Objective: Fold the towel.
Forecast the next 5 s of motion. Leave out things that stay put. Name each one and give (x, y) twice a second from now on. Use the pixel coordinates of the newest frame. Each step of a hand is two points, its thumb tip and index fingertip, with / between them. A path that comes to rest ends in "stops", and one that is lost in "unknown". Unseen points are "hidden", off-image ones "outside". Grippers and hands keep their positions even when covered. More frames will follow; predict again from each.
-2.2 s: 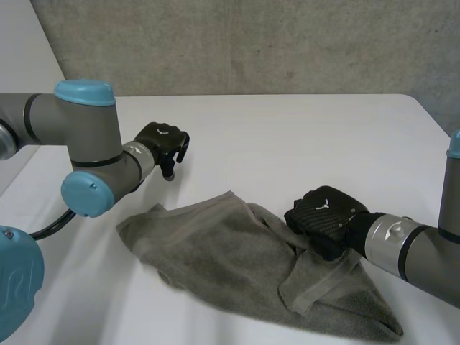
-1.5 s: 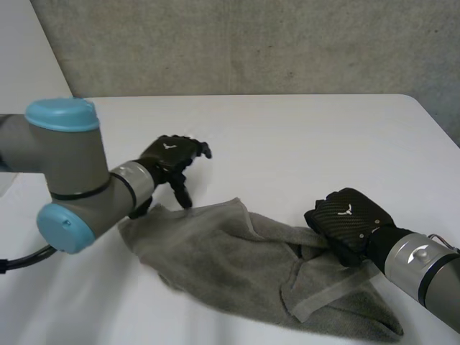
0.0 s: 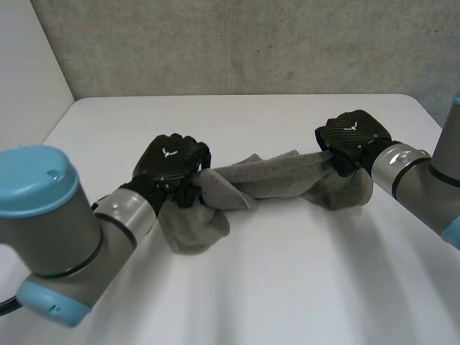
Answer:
gray towel: (257, 191) (255, 215) (253, 239) (255, 239) (253, 232) (245, 217) (237, 201) (234, 198) (235, 202) (233, 184) (230, 160)
left robot hand: (193, 198)/(204, 171) (199, 209)/(230, 149) (206, 220)/(255, 127) (194, 243)/(222, 194) (182, 252)/(198, 228) (171, 240)/(187, 211) (160, 227)/(176, 195) (148, 234)/(162, 206) (139, 248)/(154, 219) (121, 215)/(135, 183) (100, 169)/(112, 137)
right robot hand: (336, 167)/(323, 148) (332, 171)/(318, 152) (328, 176)/(313, 157) (334, 179)/(319, 158) (336, 188)/(319, 166) (332, 206)/(313, 186) (327, 224)/(307, 205) (336, 223)/(317, 204) (359, 224)/(338, 200) (369, 192)/(349, 165) (375, 151)/(358, 123)

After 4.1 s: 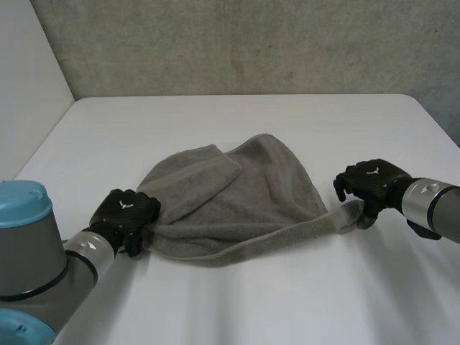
gray towel: (236, 203) (233, 179) (230, 155) (226, 131) (215, 102) (204, 73) (207, 85) (219, 123) (231, 161) (238, 185) (243, 198)
left robot hand: (137, 252)/(153, 221) (117, 206)/(130, 174) (96, 160)/(107, 128) (75, 114)/(84, 81) (82, 83)/(90, 54) (89, 52)/(97, 27) (97, 78)/(106, 53) (106, 141)/(118, 115) (116, 205)/(129, 177) (97, 216)/(112, 188) (61, 191)/(75, 165)
right robot hand: (364, 224)/(341, 199) (370, 184)/(351, 157) (376, 143)/(360, 114) (382, 102)/(369, 72) (385, 86)/(371, 54) (388, 70)/(372, 37) (388, 92)/(373, 62) (387, 140)/(373, 114) (386, 188)/(373, 166) (402, 209)/(386, 189) (431, 212)/(408, 193)

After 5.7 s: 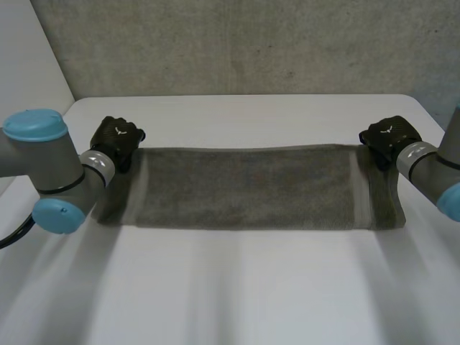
gray towel: (250, 188) (267, 191) (285, 195) (302, 198) (269, 201) (256, 203) (254, 203) (249, 201) (257, 203) (257, 203) (247, 205)
left robot hand: (126, 167)/(139, 142) (128, 182)/(144, 144) (130, 196)/(149, 145) (132, 211)/(154, 147) (136, 201)/(157, 135) (165, 203)/(189, 135) (180, 200)/(203, 128) (139, 171)/(145, 94) (138, 178)/(142, 103) (145, 187)/(151, 113) (169, 204)/(176, 133)
right robot hand: (379, 164)/(365, 144) (406, 170)/(392, 148) (432, 177)/(419, 152) (458, 183)/(446, 156) (279, 219)/(261, 198) (258, 233)/(234, 204) (296, 221)/(276, 193) (217, 198)/(200, 174) (257, 199)/(234, 162) (340, 239)/(322, 206) (313, 234)/(294, 192)

